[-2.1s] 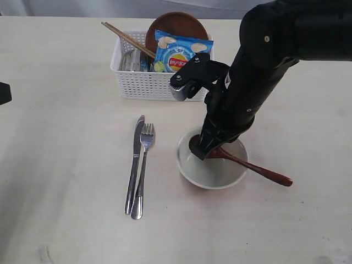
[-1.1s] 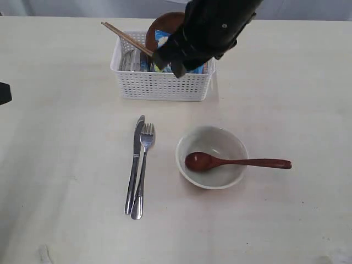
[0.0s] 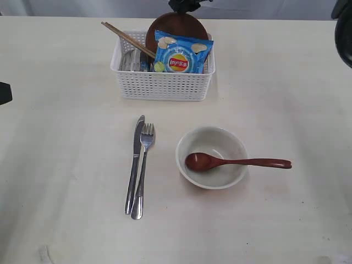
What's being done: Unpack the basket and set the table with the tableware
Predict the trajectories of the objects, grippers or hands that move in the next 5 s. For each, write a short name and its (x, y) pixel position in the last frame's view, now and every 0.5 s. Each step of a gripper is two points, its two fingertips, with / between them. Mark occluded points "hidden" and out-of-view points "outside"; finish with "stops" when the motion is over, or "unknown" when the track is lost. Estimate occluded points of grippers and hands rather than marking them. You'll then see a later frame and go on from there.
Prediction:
round brown plate: (177, 40) (177, 40) (177, 42) (177, 43) (177, 43) (177, 43) (177, 46) (180, 27) (189, 12) (237, 15) (260, 32)
blue bag of chips: (180, 58) (180, 58) (180, 59) (179, 60) (179, 60) (179, 60) (177, 63) (178, 70) (178, 67) stops
wooden chopstick: (140, 47) (140, 47) (140, 48) (140, 48) (140, 48) (140, 48) (141, 49) (128, 49) (156, 69) stops
wooden chopstick: (143, 47) (143, 47) (144, 48) (144, 48) (144, 48) (144, 48) (145, 50) (133, 59) (157, 70) stops
robot's left gripper: outside/(16, 96) outside/(16, 96) outside/(16, 96) outside/(16, 96) outside/(16, 96) outside/(16, 96) outside/(16, 97) outside/(16, 97) outside/(17, 98) outside/(19, 110) (7, 120)/(22, 119)
robot's right gripper: (178, 13)/(194, 2) (175, 20)/(186, 12) (179, 34)/(188, 23) (185, 20)/(196, 9) (180, 28)/(193, 16) (180, 34)/(189, 25) (185, 35)/(188, 32) (188, 10)/(192, 7) outside outside (285, 32)/(292, 32)

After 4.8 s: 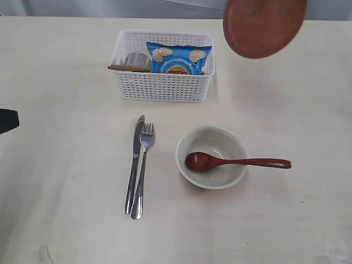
round brown plate: (265, 16) (252, 54) (242, 72) (235, 79) (229, 84) (224, 89) (221, 92) stops
blue bag of chips: (178, 67) (178, 67) (166, 63) (149, 58) (149, 58) (149, 58) (149, 58) (149, 58) (149, 58) (149, 58) (143, 52)
white plastic basket: (163, 67) (163, 67) (151, 65) (131, 63) stops
shiny steel cup: (136, 66) (136, 66) (125, 64) (107, 61) stops
wooden chopstick: (156, 69) (156, 69) (144, 66) (127, 61) stops
wooden chopstick: (157, 70) (157, 70) (144, 67) (124, 63) stops
robot's left gripper: (4, 125)/(23, 124) (14, 117)/(14, 117) (14, 116)/(14, 116) (14, 116)/(14, 116) (14, 116)/(14, 116) (14, 116)/(14, 116) (14, 116)/(15, 116) (14, 112)/(14, 112) stops
robot's right gripper: outside (279, 59)/(286, 59) (230, 76)/(235, 79) (252, 72)/(258, 74) (240, 79)/(246, 82) (239, 79)/(252, 85) (234, 47)/(253, 55) (152, 18)/(178, 12) (134, 49)/(155, 34) (148, 64)/(164, 43) (152, 62)/(153, 60)

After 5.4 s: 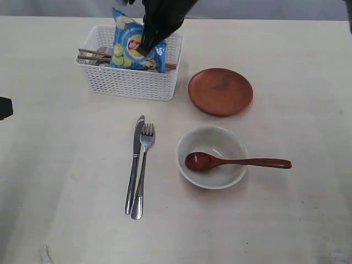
blue bag of chips: (137, 45) (181, 58) (224, 70) (224, 82) (224, 91) stops
white plastic basket: (131, 63) (131, 63) (131, 63) (131, 63) (131, 63) (131, 63) (131, 63) (131, 63) (131, 63) (131, 64) (111, 73)
shiny steel cup: (107, 61) (107, 61) (107, 61) (107, 61) (107, 61) (107, 61) (107, 61) (107, 61) (107, 61) (106, 61) (84, 71)
wooden chopstick: (128, 58) (128, 58) (128, 59) (128, 59) (128, 59) (128, 59) (128, 59) (128, 59) (128, 59) (127, 60) (106, 71)
wooden chopstick: (127, 62) (127, 64) (127, 65) (127, 65) (127, 65) (127, 65) (127, 65) (127, 65) (127, 65) (126, 66) (105, 75)
robot's left gripper: (15, 111)/(15, 111) (15, 112)/(15, 112) (15, 112)/(15, 112) (15, 112)/(15, 112) (15, 112)/(15, 112) (15, 112)/(15, 112) (17, 118)/(17, 118) (17, 119)/(18, 119) (19, 117)/(20, 117) stops
robot's right gripper: (151, 35)/(151, 35) (230, 12)/(230, 12) (239, 66)/(240, 66) (240, 77)/(240, 77) (230, 88)/(248, 82) (224, 52)/(246, 48) (152, 30)/(176, 25) (105, 49)/(125, 40) (113, 75)/(129, 63) (119, 81)/(127, 71) (93, 82)/(94, 81)

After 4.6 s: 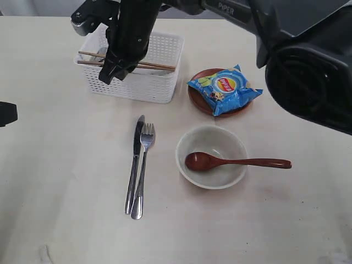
white plastic basket: (131, 64) (106, 75) (79, 99) (74, 104) (74, 104) (74, 105) (74, 109) stops
shiny steel cup: (106, 61) (79, 73) (51, 104) (45, 111) (45, 111) (45, 111) (44, 111) (47, 109) stops
wooden chopstick: (127, 60) (100, 73) (74, 100) (69, 106) (69, 106) (69, 107) (67, 104) (67, 69) (125, 35) (238, 41) (315, 111)
wooden chopstick: (126, 66) (99, 77) (74, 103) (69, 109) (69, 109) (70, 109) (68, 108) (67, 71) (125, 37) (237, 42) (314, 112)
robot's left gripper: (19, 117)/(20, 117) (20, 117)/(20, 117) outside outside outside outside outside outside outside outside outside
robot's right gripper: (116, 79)/(121, 73) (86, 86)/(87, 84) (71, 124)/(71, 123) (54, 105)/(50, 85) (62, 114)/(60, 94) (64, 120)/(62, 101) (63, 113)/(62, 109) (50, 80)/(49, 76) (116, 40)/(117, 36) (221, 13)/(224, 11) (306, 101)/(310, 101)

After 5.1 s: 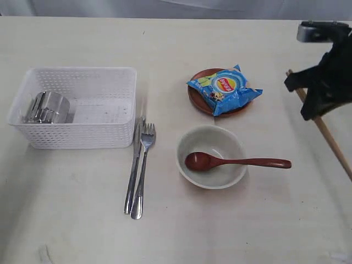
wooden chopstick: (324, 131) (309, 145) (335, 170) (350, 172) (350, 172) (338, 154) (326, 136) (284, 139) (221, 165) (202, 161) (200, 157)
wooden chopstick: (323, 131) (307, 145) (292, 162) stops
robot's right gripper: (304, 119)/(307, 119) (295, 133)/(298, 134) (282, 135)/(302, 136) (347, 138)/outside (346, 169)/outside (344, 171)/(347, 171) (341, 135)/(345, 135) (263, 124)/(267, 125) (206, 154)/(210, 154) (196, 148)/(199, 148) (198, 148)/(201, 149)

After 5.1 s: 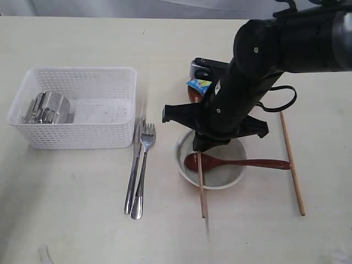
wooden chopstick: (292, 162) (292, 162) (292, 162) (292, 162) (293, 158) (294, 154) (295, 151) (287, 122) (223, 145) (217, 153) (211, 159)
robot's right gripper: (198, 148)/(201, 149) (187, 137)/(203, 137) (278, 90)/(302, 93) (284, 161)/(304, 163) (279, 165)/(298, 166) (287, 165)/(290, 165) (294, 154)/(298, 154) (281, 124)/(285, 124) (219, 143)/(222, 143) (214, 154)/(217, 154) (208, 158)/(211, 159)

